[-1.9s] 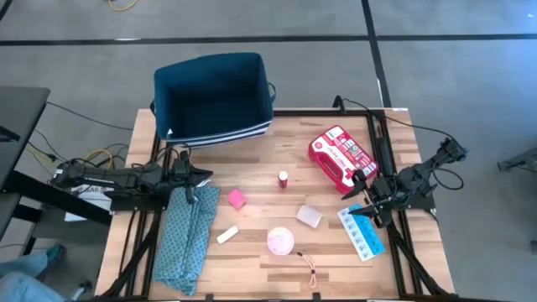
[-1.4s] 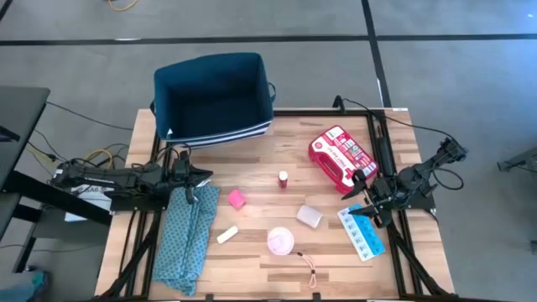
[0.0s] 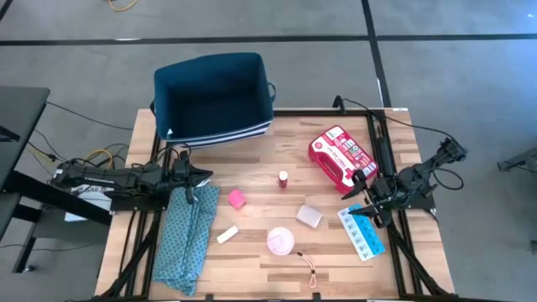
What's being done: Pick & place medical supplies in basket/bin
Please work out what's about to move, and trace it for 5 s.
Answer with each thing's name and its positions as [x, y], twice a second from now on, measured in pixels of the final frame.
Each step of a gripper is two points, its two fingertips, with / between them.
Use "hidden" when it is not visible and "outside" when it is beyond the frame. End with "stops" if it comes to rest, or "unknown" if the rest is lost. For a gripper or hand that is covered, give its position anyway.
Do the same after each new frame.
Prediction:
robot's left gripper: [213, 174]/[213, 174] [213, 174]/[213, 174] [213, 174]/[213, 174] [213, 174]/[213, 174] [213, 174]/[213, 174] [213, 174]/[213, 174] [213, 174]/[213, 174] [212, 169]/[212, 169] [208, 165]/[208, 166] [211, 170]/[210, 176] [213, 162]/[214, 170]
robot's right gripper: [348, 213]/[342, 200] [348, 213]/[342, 200] [348, 213]/[342, 200] [348, 213]/[342, 200] [348, 213]/[342, 200] [348, 213]/[342, 200] [348, 212]/[342, 199] [347, 192]/[345, 177] [343, 188]/[343, 174] [323, 200]/[322, 187] [312, 214]/[313, 202]

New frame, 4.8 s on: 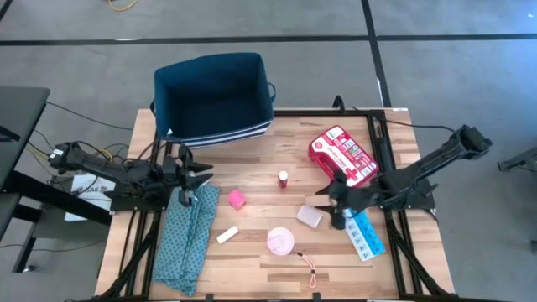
wide white bandage roll: [310, 216] [310, 216] [310, 216] [309, 216] [303, 203] [288, 169] [254, 101] [233, 101] [243, 118] [249, 132] [245, 132]
robot's left gripper: [213, 166]/[214, 173] [219, 159]/[220, 169] [227, 169]/[227, 180] [231, 173]/[231, 183] [231, 172]/[231, 183] [230, 170]/[230, 181] [209, 138]/[213, 147] [202, 130]/[208, 139] [200, 127]/[206, 135] [212, 142]/[216, 151] [230, 185]/[231, 193]
robot's right gripper: [314, 207]/[315, 195] [311, 215]/[313, 204] [303, 222]/[305, 212] [300, 225]/[302, 215] [299, 229]/[300, 224] [288, 160]/[290, 153] [247, 102]/[250, 97] [234, 111]/[236, 104] [232, 101]/[237, 88] [271, 137]/[272, 122] [284, 157]/[284, 143]

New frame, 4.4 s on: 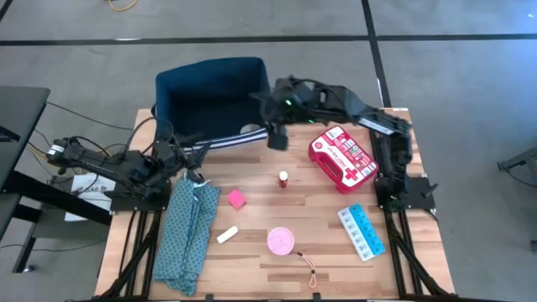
robot's left gripper: [207, 134]/[212, 142] [227, 176]/[228, 185] [244, 207]/[243, 215] [243, 189]/[242, 202] [235, 189]/[232, 200] [238, 194]/[233, 204] [241, 196]/[236, 206] [246, 200]/[244, 204] [259, 179]/[258, 184] [241, 107]/[244, 112] [221, 107]/[226, 114]
robot's right gripper: [261, 127]/[263, 112] [283, 156]/[283, 142] [288, 157]/[289, 145] [291, 157]/[292, 146] [291, 157]/[292, 146] [291, 157]/[292, 146] [291, 157]/[292, 147] [291, 159]/[292, 150] [298, 161]/[299, 152] stops

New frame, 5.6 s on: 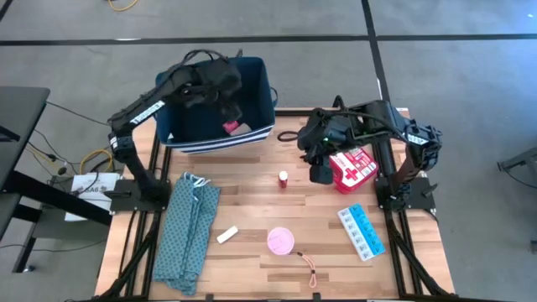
thin white gauze roll: [227, 235] [227, 235] [227, 235] [227, 235] [227, 234] [229, 221] [226, 135] hidden hidden hidden [201, 128]
robot's left gripper: [226, 92]/[234, 104] [227, 164]/[232, 178] [213, 209]/[221, 220] [222, 226]/[229, 236] [224, 231]/[229, 241] [233, 227]/[233, 229] [227, 134]/[229, 135] [199, 102]/[201, 104] [205, 103]/[208, 106] [203, 89]/[212, 96] [228, 91]/[235, 100]
robot's right gripper: [301, 157]/[302, 148] [301, 151]/[302, 142] [301, 152]/[302, 143] [301, 154]/[302, 146] [301, 154]/[302, 146] [301, 154]/[302, 145] [300, 154]/[301, 145] [296, 155]/[297, 147] [286, 166]/[286, 157] [297, 161]/[297, 152] [307, 179]/[305, 171]

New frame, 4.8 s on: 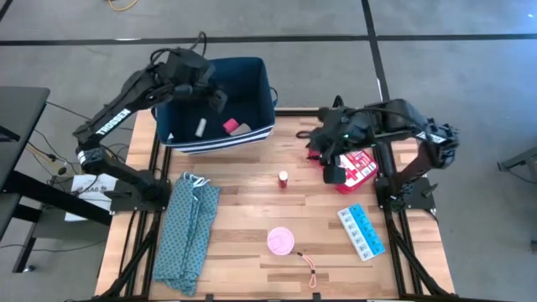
thin white gauze roll: [201, 128] hidden [220, 133] stops
red bottle with white cap: [283, 180] [283, 180] [283, 180] [283, 180] [283, 180] [282, 177] [282, 173] [284, 145] [269, 101] [233, 102] [215, 113]
robot's left gripper: [216, 80]/[224, 87] [229, 108]/[235, 118] [207, 147]/[215, 156] [217, 166]/[224, 175] [217, 168]/[225, 177] [217, 169]/[224, 178] [217, 169]/[225, 178] [217, 169]/[225, 178] [217, 166]/[225, 175] [220, 168]/[228, 177] [221, 169]/[228, 178]
robot's right gripper: [306, 160]/[305, 150] [303, 181]/[302, 173] [300, 185]/[300, 179] [290, 184]/[291, 177] [278, 181]/[280, 170] [279, 185]/[280, 174] [274, 177]/[275, 173] [271, 157]/[272, 149] [244, 99]/[246, 93] [230, 109]/[232, 103] [233, 117]/[237, 107]

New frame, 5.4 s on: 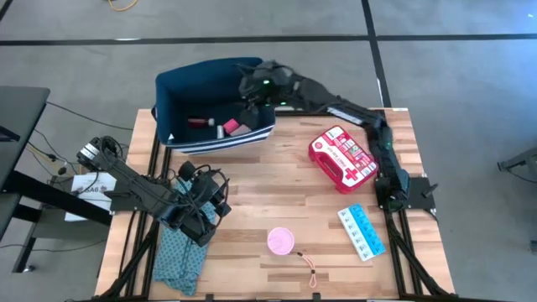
red bottle with white cap: [201, 122] [196, 145] hidden hidden hidden hidden hidden hidden hidden hidden hidden
round pink case with strap: [282, 242] [282, 242] [282, 242] [282, 242] [282, 242] [282, 242] [282, 242] [282, 242] [280, 233] [270, 184] [263, 144]
robot's left gripper: [221, 170]/[229, 178] [221, 171]/[229, 180] [221, 174]/[228, 182] [221, 175]/[228, 183] [223, 178]/[231, 186] stops
robot's right gripper: [235, 104]/[239, 91] [287, 148]/[288, 134] [313, 209]/[311, 196] [321, 236]/[320, 223] [307, 243]/[309, 230] [299, 259]/[300, 246] [297, 257]/[299, 245] [294, 257]/[295, 248] [297, 247]/[297, 246] [287, 216]/[287, 216] [282, 117]/[282, 117]

